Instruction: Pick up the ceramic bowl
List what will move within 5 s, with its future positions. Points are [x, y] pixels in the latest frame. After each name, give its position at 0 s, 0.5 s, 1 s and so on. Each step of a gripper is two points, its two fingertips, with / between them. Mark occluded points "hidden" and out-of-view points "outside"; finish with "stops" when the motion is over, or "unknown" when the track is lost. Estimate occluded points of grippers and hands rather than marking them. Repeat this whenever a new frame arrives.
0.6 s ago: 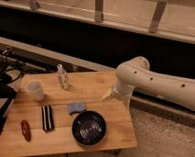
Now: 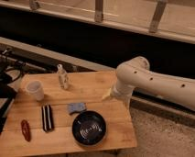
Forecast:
robot's right gripper: [104, 101]/[126, 107] [104, 101]/[126, 107] [102, 103]/[125, 108] [97, 107]/[120, 110] [95, 109]/[118, 110] [93, 112]/[115, 113] [92, 115]/[113, 114] [91, 116]/[112, 115] [91, 118]/[112, 116] [90, 119]/[111, 118] [94, 120]/[106, 119]

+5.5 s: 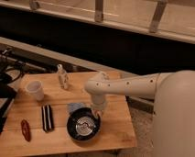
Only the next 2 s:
black ceramic bowl: [84, 125] [83, 115] [85, 115] [86, 114] [87, 113]
blue sponge: [76, 108] [76, 101] stops
robot's right gripper: [98, 118]/[100, 118] [97, 110]/[99, 110] [96, 106]/[98, 106] [96, 105]/[98, 105] [95, 104]/[97, 104]

